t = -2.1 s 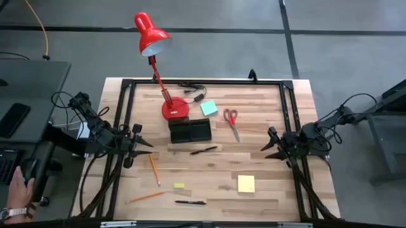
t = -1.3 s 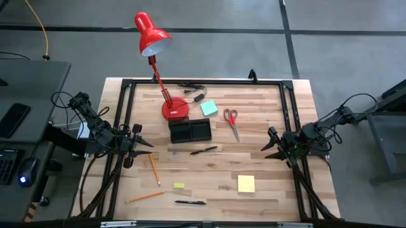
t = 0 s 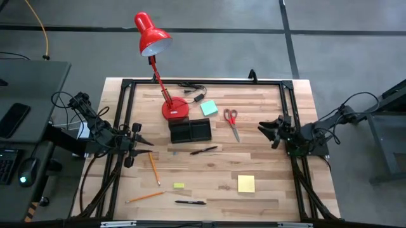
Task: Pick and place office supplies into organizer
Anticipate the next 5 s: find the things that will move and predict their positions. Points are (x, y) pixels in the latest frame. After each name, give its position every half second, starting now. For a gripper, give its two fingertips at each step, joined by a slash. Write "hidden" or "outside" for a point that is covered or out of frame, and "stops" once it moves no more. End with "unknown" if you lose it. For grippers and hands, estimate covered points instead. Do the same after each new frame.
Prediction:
robot's left gripper: (154, 146)/(153, 151) (154, 139)/(153, 144) (154, 133)/(154, 138) (154, 135)/(154, 140) stops
robot's right gripper: (257, 127)/(258, 123) (259, 123)/(260, 120) (249, 119)/(252, 116) (234, 113)/(238, 110) (233, 125)/(237, 123) (228, 128)/(232, 125) (228, 128)/(233, 125) (229, 131)/(233, 127) (230, 130)/(233, 128) (231, 129)/(232, 129) (229, 126)/(229, 126)

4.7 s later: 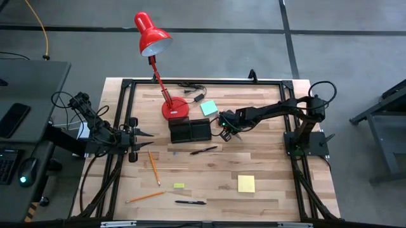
red-handled scissors: (232, 124) (227, 121) (222, 118) (213, 121) (196, 125) (186, 125) (172, 123) (166, 122) (167, 123) (173, 126) (169, 129)
robot's left gripper: (154, 137)/(154, 142) (155, 138)/(154, 143) (154, 133)/(154, 138) (153, 128)/(154, 133) (152, 127)/(153, 132) (152, 126)/(153, 131) (148, 118)/(149, 122) (149, 120)/(150, 124) (152, 126)/(153, 131) (152, 127)/(153, 133) (152, 126)/(154, 135)
robot's right gripper: (231, 128)/(231, 128) (228, 125)/(228, 125) (226, 124)/(226, 124) (216, 125)/(217, 124) (198, 128)/(198, 128) (188, 124)/(188, 123) (175, 124)/(175, 124) (168, 123)/(168, 123) (173, 123)/(173, 123) (178, 126)/(178, 126) (175, 130)/(175, 130)

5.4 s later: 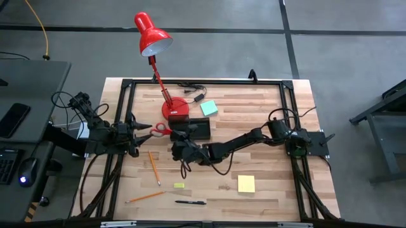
red-handled scissors: (167, 132) (165, 131) (164, 131) (162, 132) (159, 127) (154, 117) (156, 117) (173, 128) (191, 121) (176, 111) (169, 110)
robot's left gripper: (152, 126)/(154, 134) (153, 134)/(153, 135) (153, 130)/(153, 131) (153, 131)/(153, 132) (152, 128)/(152, 129) (143, 118)/(143, 119) (140, 109)/(140, 111) (171, 136)/(171, 137) (189, 114)/(189, 115) (180, 109)/(180, 110) (165, 108)/(165, 109)
robot's right gripper: (172, 132)/(172, 132) (170, 135)/(170, 135) (178, 135)/(178, 135) (175, 166)/(174, 165) (205, 147)/(205, 147) (208, 143)/(208, 142) (208, 140)/(208, 139) (208, 138)/(208, 138) (210, 138)/(211, 138) (221, 128)/(221, 128) (233, 124)/(233, 124)

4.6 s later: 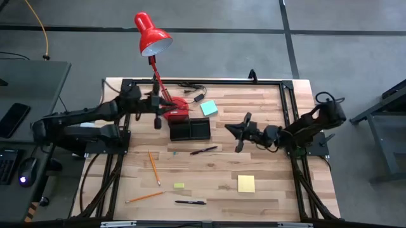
red-handled scissors: (173, 110) (168, 110) (167, 111) (162, 112) (163, 117) (168, 118) (171, 116) (172, 116) (172, 116) (174, 116) (179, 118)
robot's left gripper: (178, 107)/(178, 107) (164, 108)/(165, 109) (164, 109)/(164, 110) (155, 105)/(155, 106) (159, 115)/(159, 116) (162, 116)/(162, 117) (163, 114)/(163, 117) (164, 114)/(164, 117) (163, 113)/(163, 117) (164, 114)/(164, 114) (169, 117)/(169, 117)

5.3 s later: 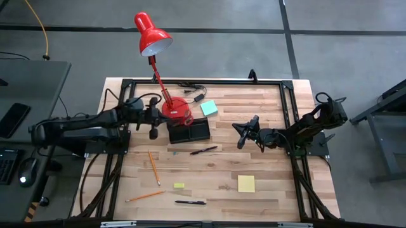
robot's left gripper: (172, 120)/(172, 120) (165, 125)/(165, 125) (154, 136)/(154, 136) (155, 144)/(152, 151) (157, 141)/(155, 148) stops
robot's right gripper: (232, 124)/(232, 124) (232, 126)/(232, 126) (219, 141)/(219, 141) (210, 150)/(210, 148) (208, 154)/(208, 152) (203, 152)/(203, 150) (205, 152)/(205, 148) (205, 151)/(205, 148) (205, 150)/(205, 149) (203, 149)/(203, 149) (201, 149)/(201, 149)

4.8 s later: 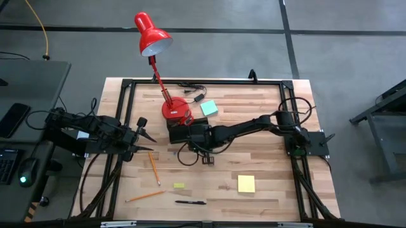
dark retractable pen: hidden (195, 153) (193, 154) (185, 146) (178, 140) (171, 134) (169, 135) (167, 136) stops
robot's left gripper: (157, 143)/(154, 150) (161, 133)/(160, 140) (154, 141)/(153, 146) (148, 126)/(149, 130) (149, 129)/(149, 139) (150, 131)/(150, 143) (152, 132)/(152, 143) (156, 132)/(157, 143) (159, 135)/(160, 145) (167, 139)/(167, 144) (166, 138)/(166, 140)
robot's right gripper: (202, 147)/(202, 147) (196, 152)/(196, 152) (195, 154)/(195, 154) (186, 147)/(186, 147) (181, 139)/(181, 139) (172, 133)/(172, 133) (168, 134)/(168, 134) (167, 136)/(167, 136) (166, 137)/(166, 137) (168, 136)/(168, 136) (170, 138)/(170, 137)

